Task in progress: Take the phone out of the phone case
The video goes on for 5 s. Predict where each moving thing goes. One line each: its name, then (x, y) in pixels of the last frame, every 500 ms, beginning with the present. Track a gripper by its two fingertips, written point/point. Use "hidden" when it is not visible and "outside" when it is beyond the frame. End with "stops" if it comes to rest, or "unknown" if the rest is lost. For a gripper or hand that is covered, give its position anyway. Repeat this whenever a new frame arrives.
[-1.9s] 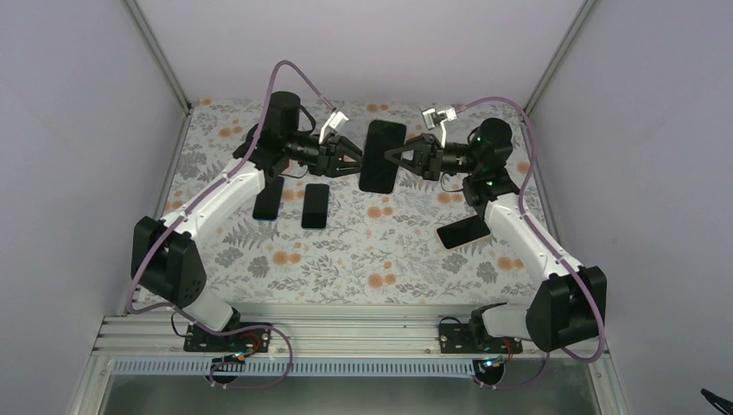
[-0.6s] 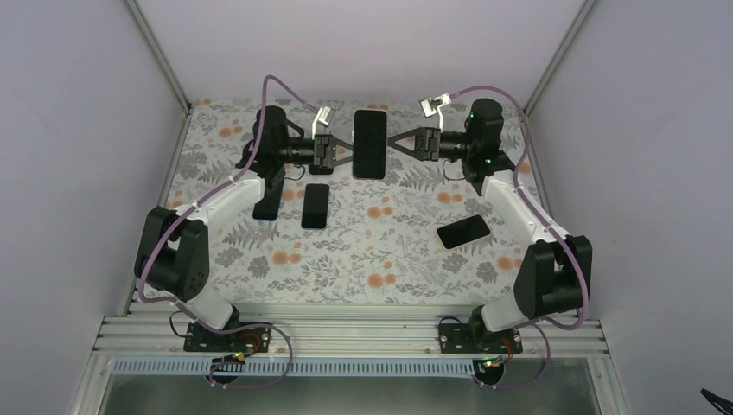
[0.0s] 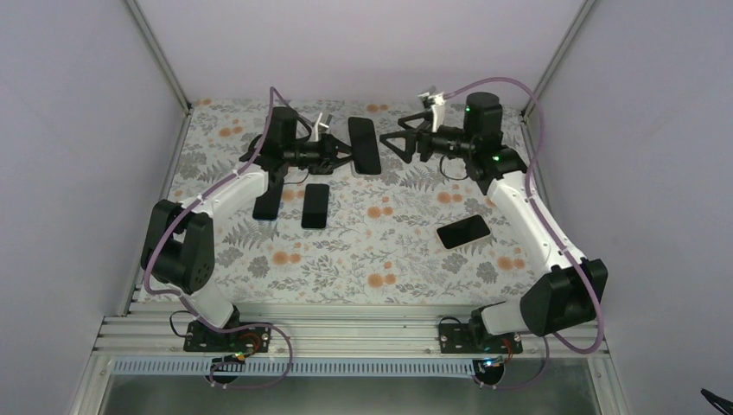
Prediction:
black phone: (364, 146) (362, 150) (363, 150) (364, 147) (363, 146) (361, 146) (377, 132) (394, 116) stops
clear phone case: (364, 146) (362, 150) (363, 150) (363, 149) (361, 149) (357, 149) (356, 147) (356, 145) (358, 149) (360, 156) (362, 160)
robot's left gripper: (357, 155)/(359, 153) (356, 159)/(357, 157) (355, 159)/(357, 157) (356, 155)/(358, 153) (356, 154)/(358, 152) (355, 156)/(356, 154) (339, 151)/(342, 149) (350, 150)/(352, 149) (360, 157)/(362, 157) (353, 160)/(359, 159) (346, 161)/(359, 159)
robot's right gripper: (381, 138)/(398, 123) (352, 167)/(373, 144) (354, 173)/(373, 150) (357, 165)/(372, 148) (361, 159)/(366, 153) (366, 155)/(367, 154) (400, 116)/(401, 115) (410, 119)/(412, 118) stops

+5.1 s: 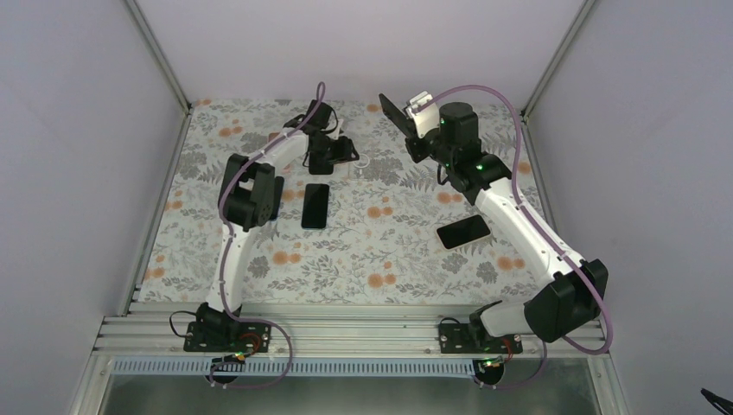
black phone: (397, 116) (397, 116) (397, 116) (400, 116) (400, 116) (404, 86) (395, 90) (386, 95) (377, 104) (369, 114) (366, 121)
robot's left gripper: (346, 161)/(359, 158) (348, 161)/(362, 166) (341, 176)/(354, 182) (347, 173)/(357, 179) (348, 165)/(362, 172) (331, 107)/(362, 117) (316, 74)/(340, 75) (333, 94)/(343, 86) (344, 106)/(351, 98) (355, 111)/(360, 106) (357, 113)/(358, 111)
robot's right gripper: (408, 123)/(410, 122) (408, 123)/(410, 122) (408, 123)/(410, 122) (410, 122)/(412, 121) (410, 123)/(412, 122) (417, 95)/(419, 94) (414, 74)/(416, 73) (389, 106)/(390, 105) (378, 125)/(379, 124) (369, 137)/(369, 136) (367, 146)/(368, 144)

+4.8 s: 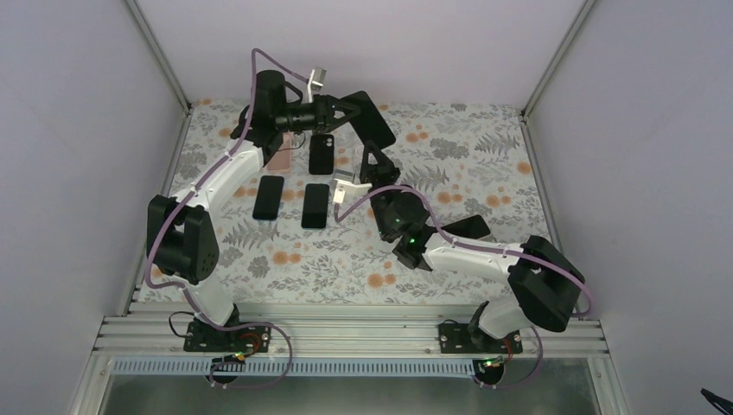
black phone: (369, 120) (361, 123) (345, 144) (344, 180) (353, 201) (359, 207) stops
robot's left gripper: (356, 113)/(359, 110) (350, 113)/(351, 111) (335, 122)/(336, 121) (338, 173)/(340, 173) (355, 195)/(357, 195) (357, 195)/(359, 194) (359, 195)/(361, 194) (353, 195)/(361, 193) (345, 186)/(362, 184) (342, 171)/(362, 175) (344, 165)/(363, 171)
robot's right gripper: (368, 143)/(368, 142) (366, 156)/(371, 142) (362, 183)/(376, 149) (369, 189)/(385, 150) (377, 187)/(396, 150) (378, 187)/(398, 150) (378, 187)/(398, 150) (378, 187)/(398, 150) (383, 184)/(405, 148) (425, 205)/(448, 175) (461, 245)/(478, 217)

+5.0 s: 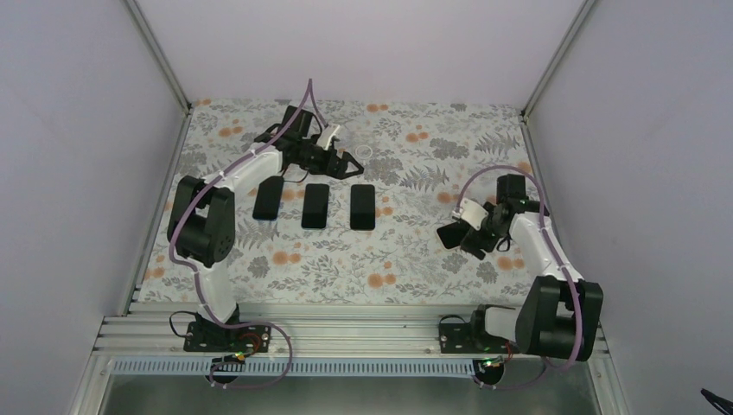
phone in cream case: (463, 232) (461, 230) (460, 227) (448, 231) (439, 235) (439, 235) (439, 234) (432, 215) (419, 196) (400, 189) (387, 184)
robot's left gripper: (344, 164)/(363, 171) (345, 162)/(363, 169) (343, 160)/(362, 166) (341, 158)/(359, 163) (340, 156)/(359, 161) (342, 152)/(359, 160) (343, 152)/(359, 160) (342, 151)/(358, 160) (339, 160)/(356, 165) (355, 167)/(368, 169) (365, 173)/(370, 173)
robot's right gripper: (464, 248)/(480, 221) (482, 255)/(489, 247) (484, 231)/(488, 228) (441, 212)/(449, 204) (433, 226)/(451, 205) (440, 248)/(452, 222) (443, 250)/(451, 222) (441, 245)/(447, 225) (423, 209)/(434, 190) (393, 202)/(406, 182) (387, 198)/(401, 178)

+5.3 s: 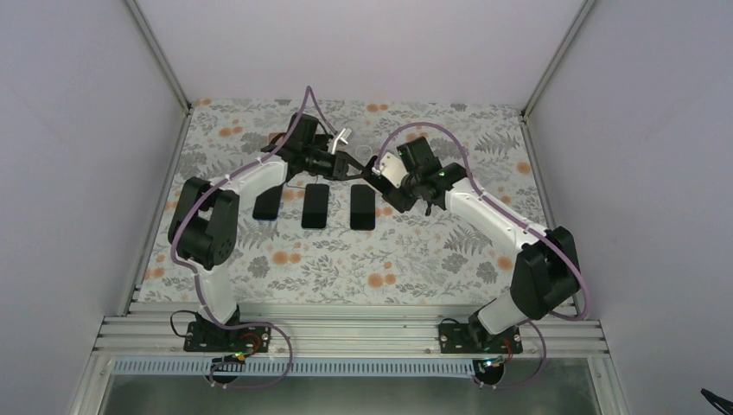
phone in cream case: (387, 183) (384, 179) (386, 196) (386, 211) (387, 219) (389, 213) (386, 177) (387, 139) (391, 126) (395, 128) (400, 131)
robot's left gripper: (367, 174)/(369, 174) (361, 170)/(362, 172) (365, 184)/(366, 187) (373, 203)/(372, 207) (373, 203)/(373, 207) (377, 200)/(375, 209) (361, 151)/(362, 182) (344, 116)/(352, 152) (345, 125)/(350, 158) (357, 135)/(360, 167) (359, 139)/(361, 161)
robot's right gripper: (386, 198)/(401, 177) (384, 187)/(402, 156) (396, 203)/(404, 180) (389, 213)/(392, 200) (388, 219)/(390, 209) (386, 221)/(386, 218) (381, 189)/(382, 186) (386, 134)/(386, 131) (389, 127)/(389, 125) (395, 131)/(395, 129) (399, 131)/(398, 129)

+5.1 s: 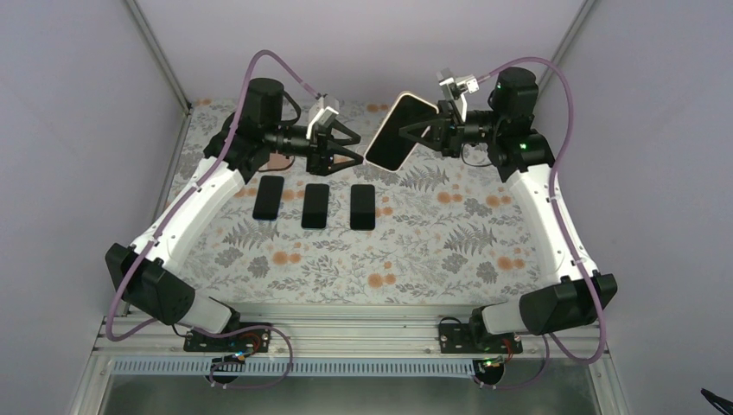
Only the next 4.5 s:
robot's right gripper: (400, 131)/(399, 129) (401, 134)/(401, 132) (401, 134)/(400, 132) (400, 133)/(400, 130) (400, 132)/(400, 130) (401, 132)/(401, 130) (401, 131)/(401, 129) (400, 131)/(400, 129) (399, 144)/(398, 142) (401, 146)/(400, 143)

